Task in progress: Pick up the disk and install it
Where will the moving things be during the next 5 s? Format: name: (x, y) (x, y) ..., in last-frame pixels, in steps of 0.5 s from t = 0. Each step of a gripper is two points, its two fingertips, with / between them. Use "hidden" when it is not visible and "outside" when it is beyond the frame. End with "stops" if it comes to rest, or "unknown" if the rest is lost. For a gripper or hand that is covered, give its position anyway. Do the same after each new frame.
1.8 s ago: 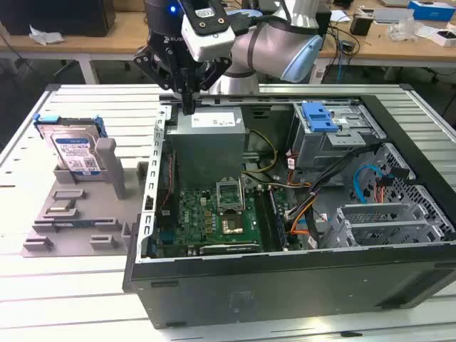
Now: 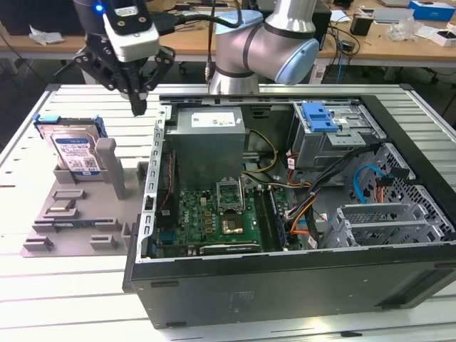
gripper: (149, 113)/(149, 113) (135, 113)/(134, 113) (120, 113)/(120, 113) (100, 113)/(100, 113) (82, 113)/(82, 113) (67, 114)/(67, 114) (53, 114)/(53, 114) (45, 114)/(45, 114) (35, 114)/(35, 114) (25, 115)/(25, 115) (21, 115)/(21, 115)

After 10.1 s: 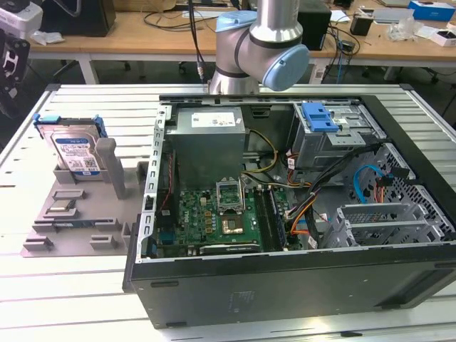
gripper: (15, 115)/(14, 115) (14, 115)/(14, 115) (13, 115)/(13, 115) (12, 116)/(12, 116) (12, 116)/(12, 116) (12, 116)/(12, 116) (13, 114)/(10, 118) (17, 108)/(5, 123) (18, 107)/(6, 123) (26, 103)/(14, 119) (35, 100)/(23, 115)

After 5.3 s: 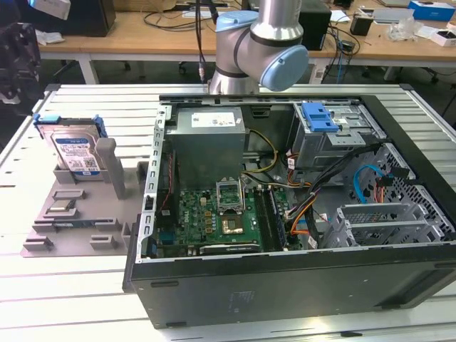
gripper: (39, 99)/(28, 114) (45, 102)/(34, 117) (50, 104)/(41, 119) (54, 106)/(46, 120) (57, 109)/(50, 123) (60, 114)/(53, 128) (62, 118)/(56, 132) (65, 122)/(59, 136) (67, 127)/(62, 141) (69, 131)/(64, 144) (69, 131)/(64, 145)

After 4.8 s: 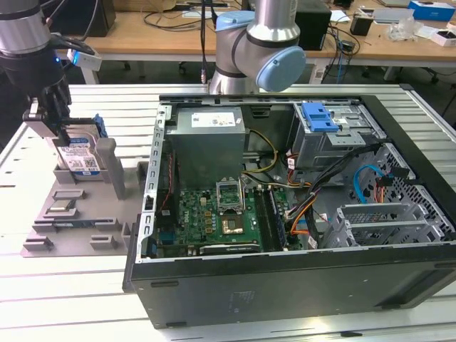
hard disk in blue caddy: (75, 148) (76, 147) (77, 146) (77, 146) (77, 145) (75, 143) (74, 141) (73, 138) (71, 134) (69, 128) (66, 123)
gripper: (69, 131)/(64, 145) (69, 132)/(64, 145) (69, 134)/(65, 144) (69, 134)/(65, 144) (69, 134)/(65, 144) (69, 134)/(65, 144) (68, 132)/(64, 142) (66, 127)/(62, 137) (63, 121)/(59, 131) (60, 113)/(56, 123) (57, 108)/(53, 118)

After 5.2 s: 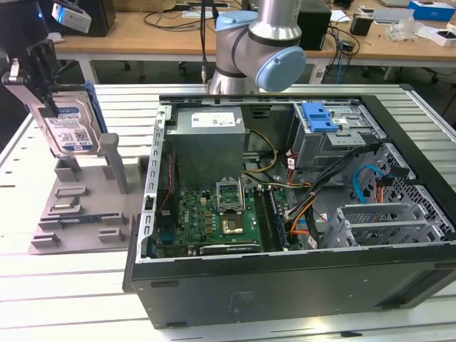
hard disk in blue caddy: (66, 120) (63, 111) (60, 102) (57, 93) (53, 83) (49, 72) (46, 63) (44, 55) (42, 47) (51, 43) (61, 43)
gripper: (56, 106)/(52, 116) (52, 96)/(48, 106) (49, 88)/(44, 97) (45, 79)/(40, 88) (40, 67)/(34, 76) (35, 56)/(29, 65) (28, 40)/(21, 48) (21, 24)/(14, 32) (20, 22)/(13, 31) (28, 22)/(22, 31) (51, 23)/(45, 31)

